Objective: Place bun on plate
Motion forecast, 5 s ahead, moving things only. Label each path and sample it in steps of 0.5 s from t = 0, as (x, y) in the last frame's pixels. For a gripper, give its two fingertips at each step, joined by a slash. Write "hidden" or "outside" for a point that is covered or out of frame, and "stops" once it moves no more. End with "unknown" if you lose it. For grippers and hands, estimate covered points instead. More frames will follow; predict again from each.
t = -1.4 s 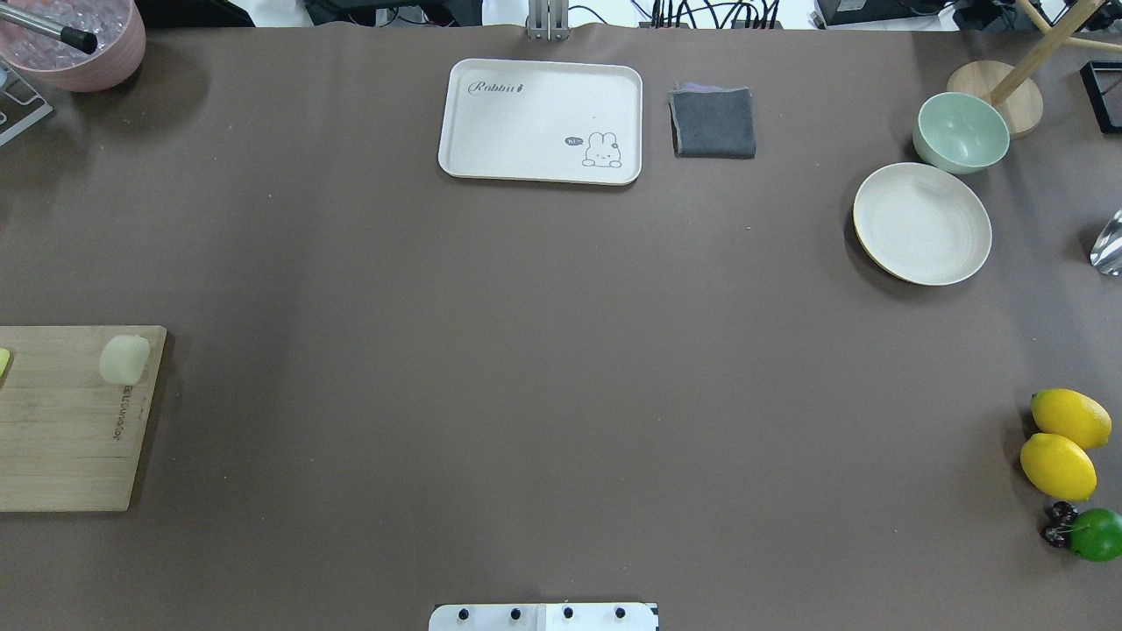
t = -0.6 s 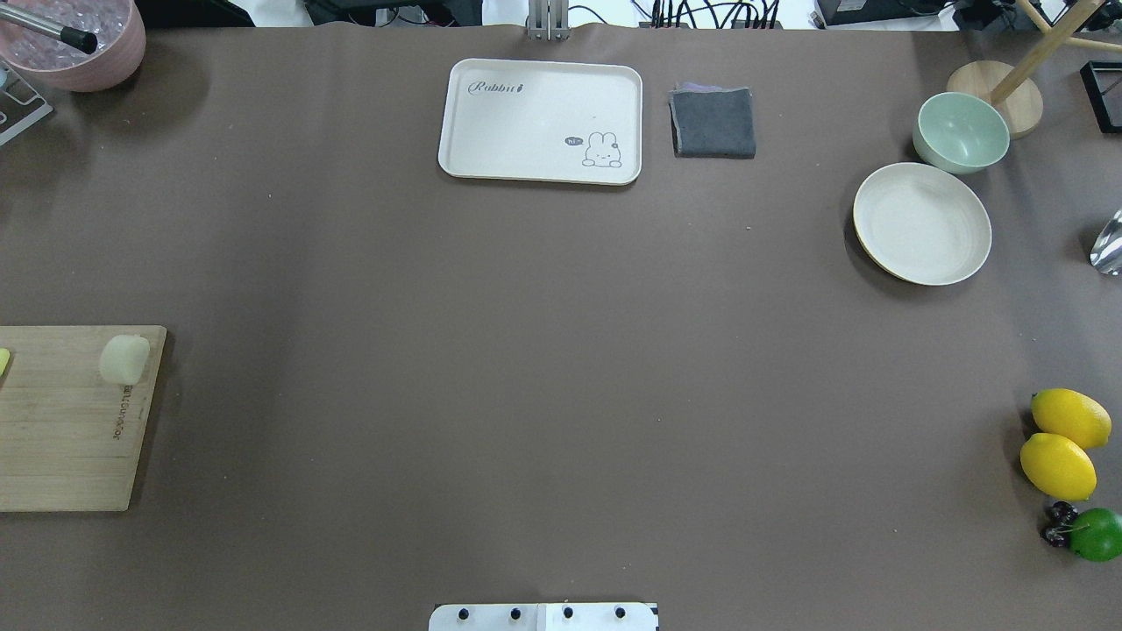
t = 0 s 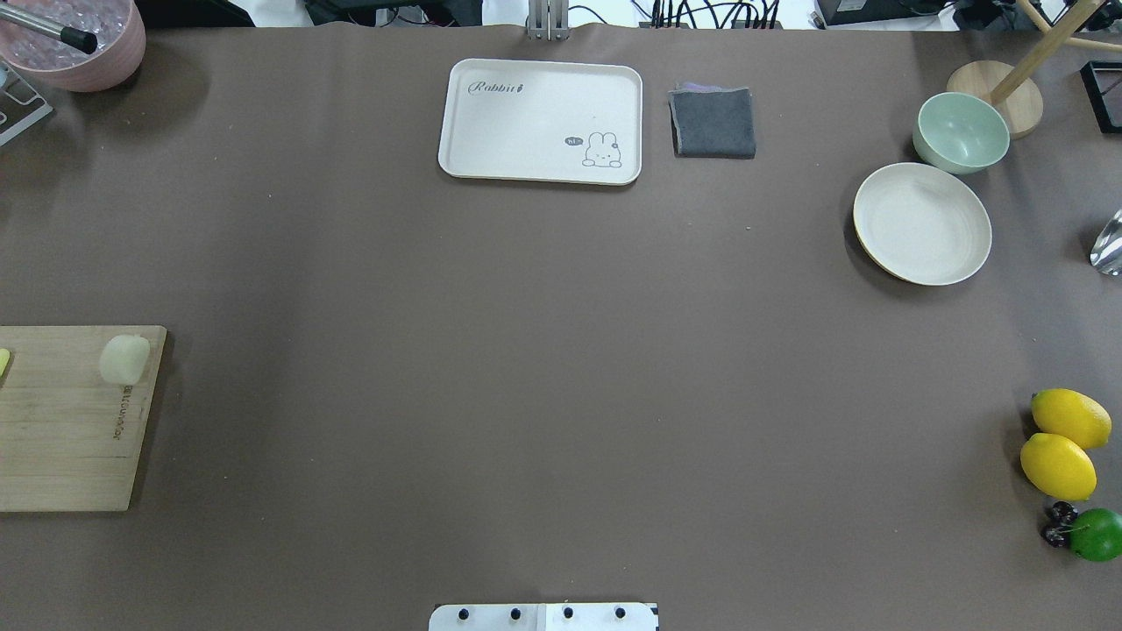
robot's right gripper: outside outside outside outside outside outside (1073, 201)/outside (964, 235)/(1023, 241) (950, 254)/(1008, 260) (962, 262)/(990, 265) (968, 248)/(975, 249)

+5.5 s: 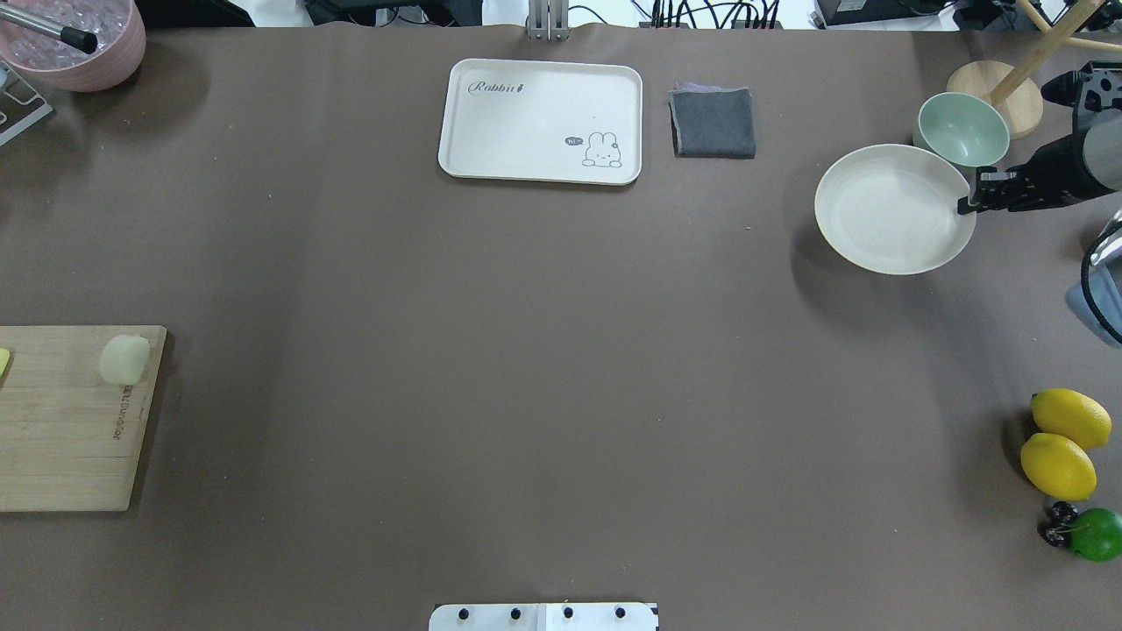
round cream plate: (894, 209) (762, 201) (615, 263) (539, 310) (536, 325) stops
robot's left gripper: outside outside outside outside (52, 228)/(116, 224) (103, 275)/(166, 271) (78, 332)/(143, 332) (76, 358)/(142, 362) (81, 360)/(140, 367) stops
robot's right gripper: (956, 209)/(959, 210) (813, 190)/(816, 191) (644, 259)/(647, 260) (602, 313)/(605, 314) (600, 327)/(603, 328) (598, 328)/(602, 329) (577, 318)/(620, 329) (582, 288)/(640, 306) (610, 259)/(669, 282) (661, 238)/(720, 264) (829, 220)/(890, 232)

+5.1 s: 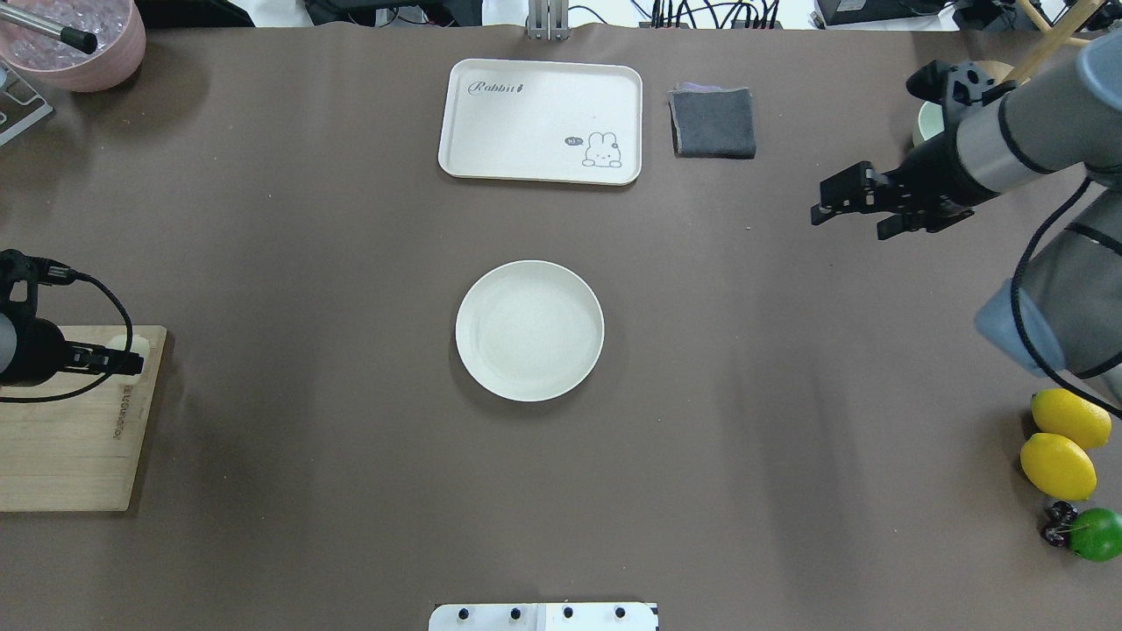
white steamed bun: (124, 359) (126, 359) (127, 356) (147, 332) (224, 281) (352, 263) (498, 314) hidden hidden hidden (522, 340)
robot's left gripper: (90, 357)/(137, 363) (99, 356)/(132, 360) (113, 356)/(123, 357) (125, 335)/(136, 337) (220, 273)/(231, 274) (380, 256)/(393, 256) (499, 318)/(511, 318) (518, 329)/(529, 329) (511, 336)/(534, 337) (462, 302)/(529, 303) (366, 211)/(434, 211)
robot's right gripper: (864, 218)/(925, 227) (1045, 211)/(1112, 204) outside outside outside outside outside outside outside outside outside

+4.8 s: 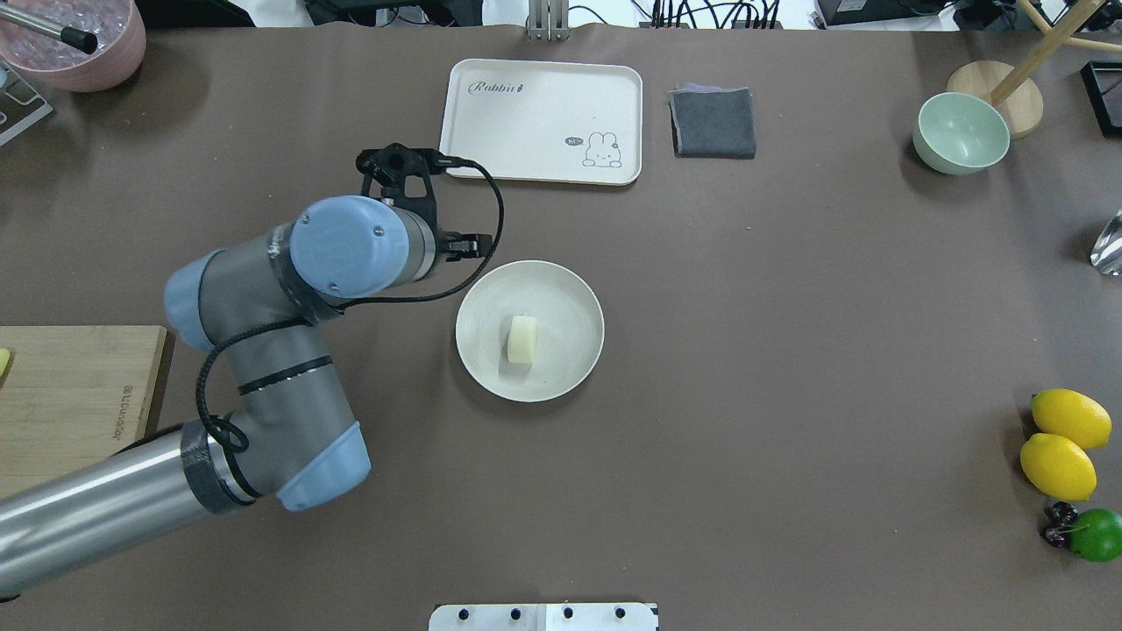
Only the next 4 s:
robot's left gripper: (406, 249)/(473, 248) (296, 170)/(365, 169) (61, 96)/(140, 104) outside outside outside outside stops

